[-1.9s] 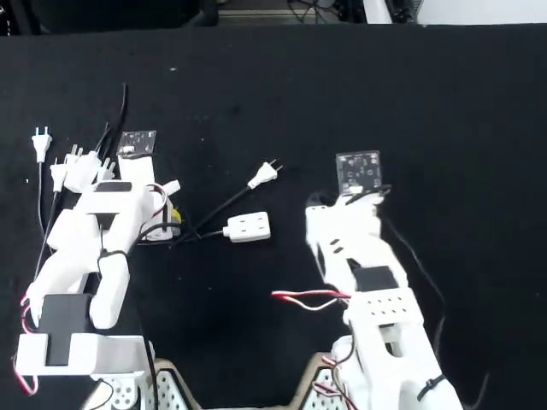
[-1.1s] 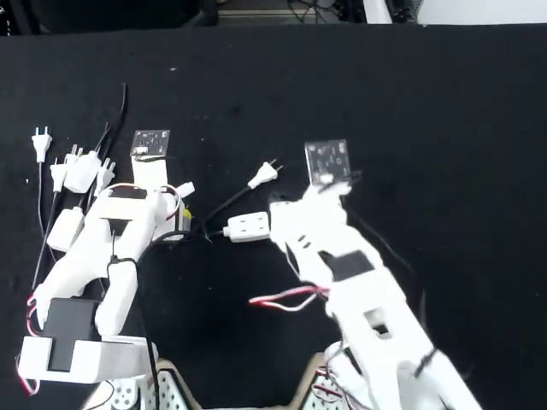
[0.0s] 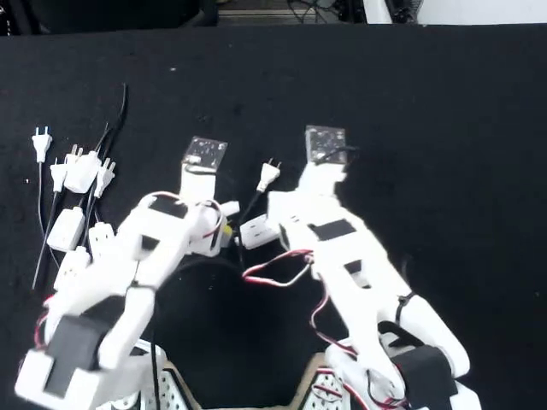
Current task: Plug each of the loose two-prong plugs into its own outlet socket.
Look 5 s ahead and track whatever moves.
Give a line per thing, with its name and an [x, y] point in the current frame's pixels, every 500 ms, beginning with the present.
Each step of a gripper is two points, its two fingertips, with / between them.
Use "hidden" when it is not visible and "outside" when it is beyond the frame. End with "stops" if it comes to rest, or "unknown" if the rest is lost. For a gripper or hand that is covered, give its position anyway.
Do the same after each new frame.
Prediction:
white two-prong plug with black cord: [250, 206] [250, 206] [250, 206] [251, 207] [267, 210] [286, 212] [293, 214] stops
white outlet socket with black cord: [240, 239] [238, 240] [238, 240] [240, 241] [246, 243] [254, 245] [257, 245] [257, 245] [242, 235] [229, 227] [229, 227]
left gripper: [230, 234]/[214, 231] [215, 230]/[198, 228] [211, 229]/[194, 227] [211, 229]/[194, 226] [211, 236]/[194, 233] [210, 245]/[193, 241] [224, 279]/[202, 267] [217, 270]/[193, 260] [193, 245]/[171, 241] [169, 220]/[147, 221] [163, 210]/[141, 214]
right gripper: [279, 205]/[296, 205] [266, 205]/[283, 205] [255, 200]/[273, 200] [256, 194]/[274, 196] [292, 192]/[309, 194] [335, 190]/[352, 193] [343, 201]/[360, 202] [340, 205]/[357, 206] [322, 215]/[340, 215] [308, 221]/[327, 219] [300, 209]/[316, 207]

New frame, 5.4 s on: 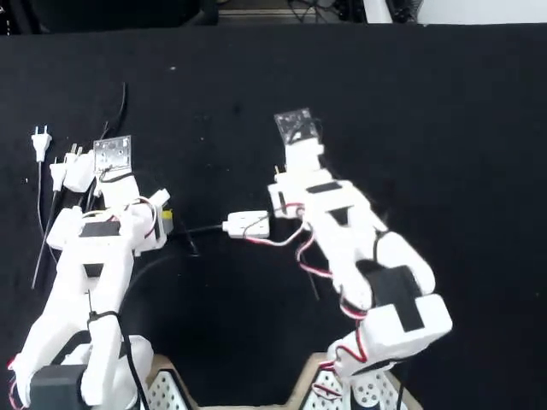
white two-prong plug with black cord: [293, 214] [353, 211] [384, 235] [367, 266] [366, 268] [362, 276] [361, 285] [363, 291] [365, 298] stops
right gripper: [286, 203]/[297, 200] [339, 199]/[346, 195] [359, 230]/[362, 223] [343, 266]/[344, 259] [342, 267]/[343, 260] [339, 275]/[341, 267] [338, 284]/[339, 276] [340, 292]/[341, 284] [341, 300]/[342, 292] stops

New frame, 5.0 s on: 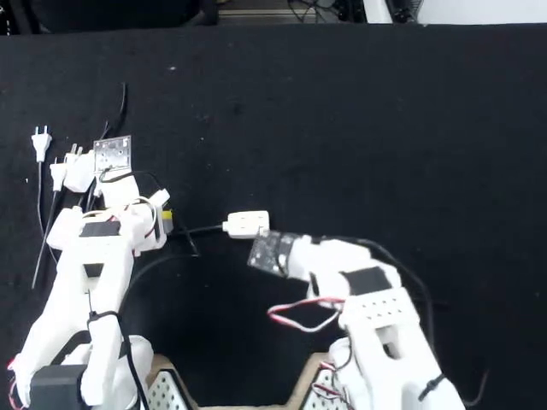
white two-prong plug with black cord: [362, 299] [362, 292] [362, 292] hidden hidden [359, 256] hidden hidden [361, 280] hidden hidden
right gripper: [338, 301]/[339, 293] [338, 291]/[340, 283] [343, 284]/[346, 277] [348, 270]/[352, 263] [343, 260]/[347, 253] [338, 250]/[343, 243] [338, 269]/[342, 262] [338, 273]/[342, 266] [338, 274]/[341, 267] [343, 266]/[347, 260] [339, 268]/[342, 261]

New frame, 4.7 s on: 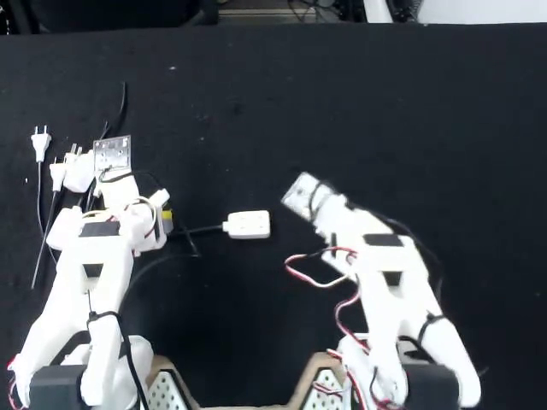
white two-prong plug with black cord: hidden [350, 282] [349, 282] [354, 279] hidden [238, 267] [238, 267] [241, 268] [245, 269] stops
left gripper: [172, 214]/[156, 218] [172, 214]/[156, 218] [172, 214]/[156, 218] [172, 214]/[156, 218] [176, 214]/[160, 218] [173, 205]/[155, 208] [191, 204]/[153, 208] [204, 210]/[167, 208] [208, 215]/[170, 211] [207, 212]/[169, 209] [207, 210]/[168, 207]
right gripper: [347, 261]/[351, 255] [334, 272]/[337, 265] [328, 277]/[330, 270] [332, 276]/[335, 268] [253, 266]/[258, 259] [215, 257]/[220, 250] [216, 256]/[221, 250] [219, 257]/[224, 250] [222, 257]/[228, 249] [219, 255]/[229, 246] [217, 253]/[229, 242]

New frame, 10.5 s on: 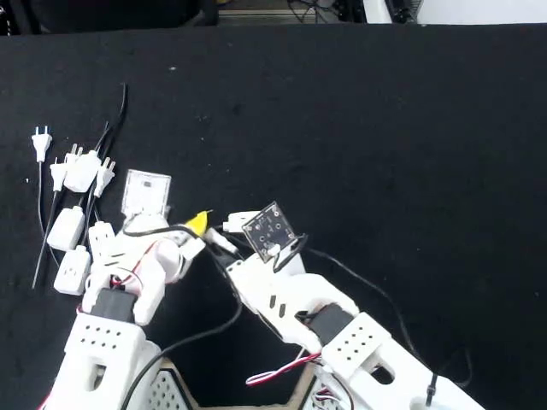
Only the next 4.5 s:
white two-prong plug with black cord: [248, 265] [244, 257] [255, 255] [276, 255] [297, 255] hidden hidden hidden [303, 256] [342, 226]
left gripper: [209, 211]/[170, 207] [191, 206]/[152, 208] [180, 207]/[146, 211] [173, 212]/[147, 215] [166, 217]/[148, 220] [169, 215]/[149, 217] [173, 215]/[151, 218] [178, 229]/[156, 229] [186, 229]/[165, 229] [205, 213]/[184, 213]
right gripper: [217, 249]/[231, 237] [213, 240]/[226, 229] [226, 236]/[239, 227] [252, 236]/[262, 229] [277, 236]/[285, 231] [274, 245]/[282, 240] [272, 252]/[279, 247] [275, 250]/[283, 245] [290, 239]/[299, 235] [332, 205]/[341, 202]

